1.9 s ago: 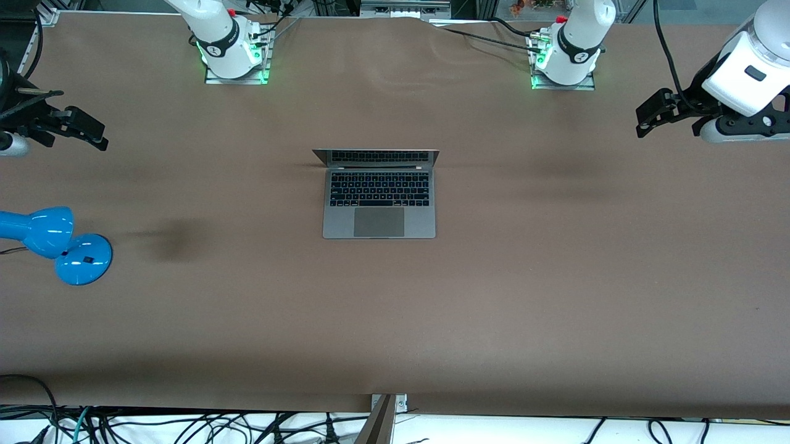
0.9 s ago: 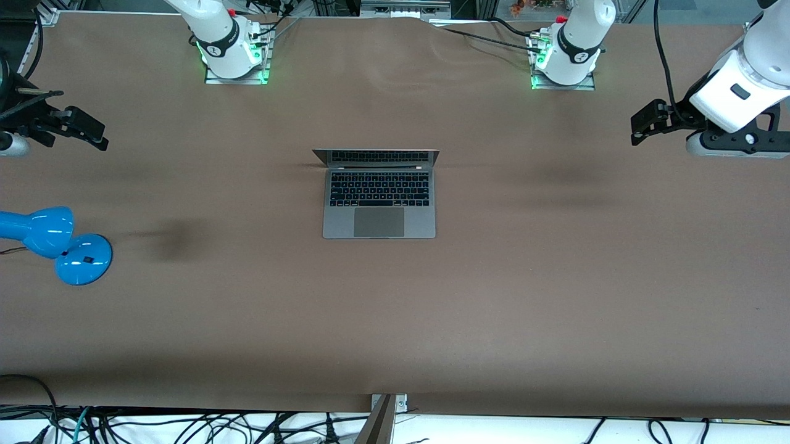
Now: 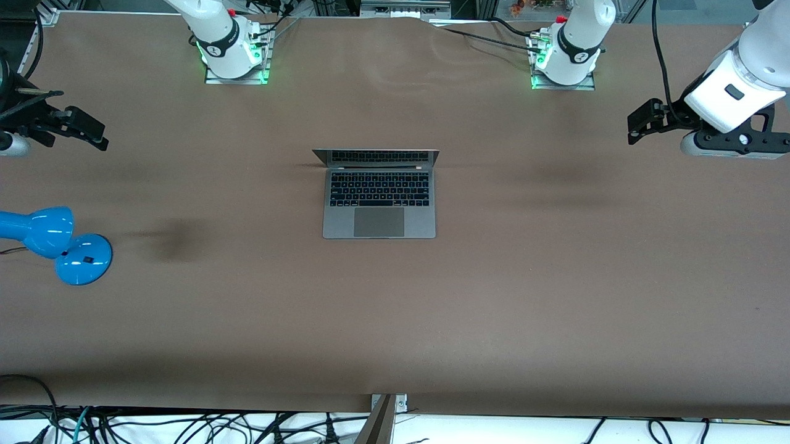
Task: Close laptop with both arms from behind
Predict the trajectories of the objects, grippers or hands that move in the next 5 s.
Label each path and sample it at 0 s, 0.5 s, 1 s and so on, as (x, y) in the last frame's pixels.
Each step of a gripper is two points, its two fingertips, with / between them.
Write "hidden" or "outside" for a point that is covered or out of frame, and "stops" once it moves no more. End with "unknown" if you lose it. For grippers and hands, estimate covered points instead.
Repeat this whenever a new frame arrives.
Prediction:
robot's left gripper: (631, 140)/(682, 142) (630, 140)/(682, 142) (633, 141)/(684, 143) (635, 144)/(685, 146) (625, 143)/(674, 145) (584, 139)/(627, 141) (511, 132)/(529, 131) (468, 128)/(468, 128) (437, 138)/(437, 138) (432, 149)/(432, 149) (432, 162)/(432, 162)
robot's right gripper: (55, 144)/(104, 147) (55, 144)/(104, 147) (55, 143)/(104, 147) (55, 143)/(104, 147) (85, 145)/(132, 145) (190, 150)/(231, 146) (261, 134)/(272, 132) (293, 132)/(293, 132) (313, 139)/(314, 139) (323, 151)/(324, 151) (327, 166)/(327, 166)

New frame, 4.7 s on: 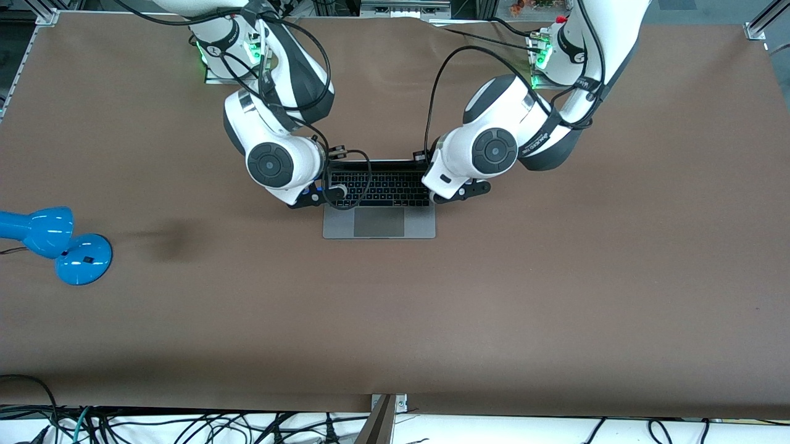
robot's left gripper: (431, 153)/(432, 153) (432, 168)/(432, 168) (434, 188)/(434, 188) (434, 205)/(434, 204) (434, 213)/(434, 213) (433, 218)/(433, 218) (433, 222)/(433, 222) (433, 225)/(433, 225) (428, 231)/(439, 228) (435, 228)/(468, 218) (494, 215)/(533, 205)
robot's right gripper: (325, 156)/(325, 156) (328, 172)/(328, 172) (326, 187)/(326, 187) (325, 198)/(325, 198) (327, 208)/(327, 208) (327, 217)/(327, 217) (328, 224)/(328, 224) (328, 225)/(328, 225) (326, 233)/(335, 232) (280, 239)/(316, 236) (207, 234)/(247, 235)

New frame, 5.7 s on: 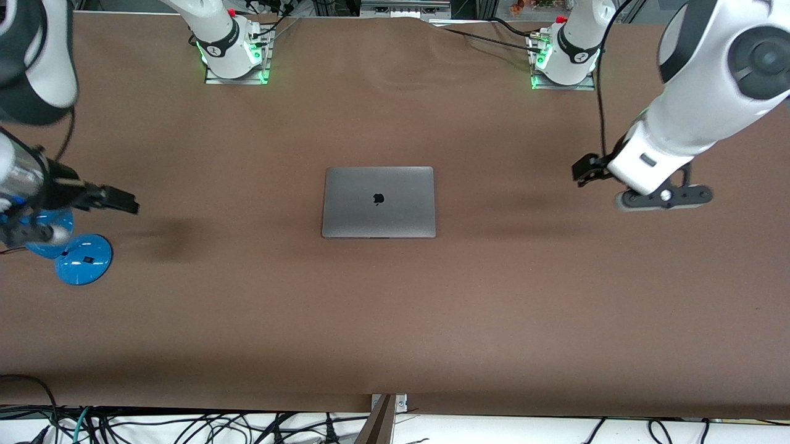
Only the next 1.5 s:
robot's left gripper: (581, 182)/(629, 179) (635, 152)/(689, 150) (657, 139)/(712, 135) (654, 155)/(703, 152)
robot's right gripper: (92, 206)/(135, 209) (44, 131)/(92, 135) (59, 123)/(106, 126) (64, 130)/(110, 133)

